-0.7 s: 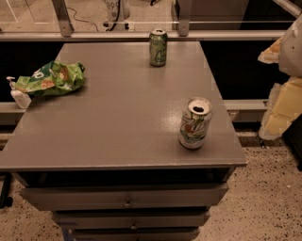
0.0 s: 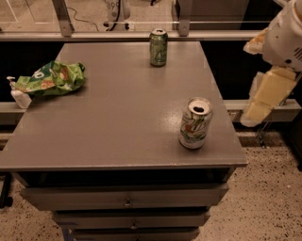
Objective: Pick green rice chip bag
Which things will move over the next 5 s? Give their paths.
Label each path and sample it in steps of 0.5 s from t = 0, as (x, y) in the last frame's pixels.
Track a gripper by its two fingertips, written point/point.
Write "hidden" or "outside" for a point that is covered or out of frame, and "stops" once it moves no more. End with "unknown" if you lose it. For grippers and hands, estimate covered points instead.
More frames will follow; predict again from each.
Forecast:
robot gripper: (246, 123)/(245, 48) (202, 105)/(211, 38) (158, 87)/(177, 28) (142, 88)/(163, 30) (126, 88)/(148, 31) (109, 91)/(131, 34) (90, 98)/(106, 40) (71, 104)/(81, 47) (63, 104)/(68, 47) (62, 100)/(65, 45) (65, 94)/(67, 43)

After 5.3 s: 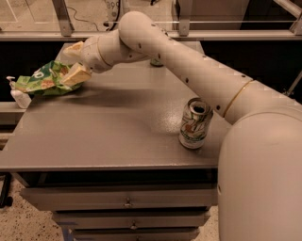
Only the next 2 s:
green rice chip bag: (52, 79) (54, 80) (56, 82) (62, 79) (75, 69)
robot gripper: (62, 83)/(64, 52) (64, 70)/(64, 61) (68, 69)/(68, 64) (71, 65)/(71, 60) (74, 48)/(75, 44)

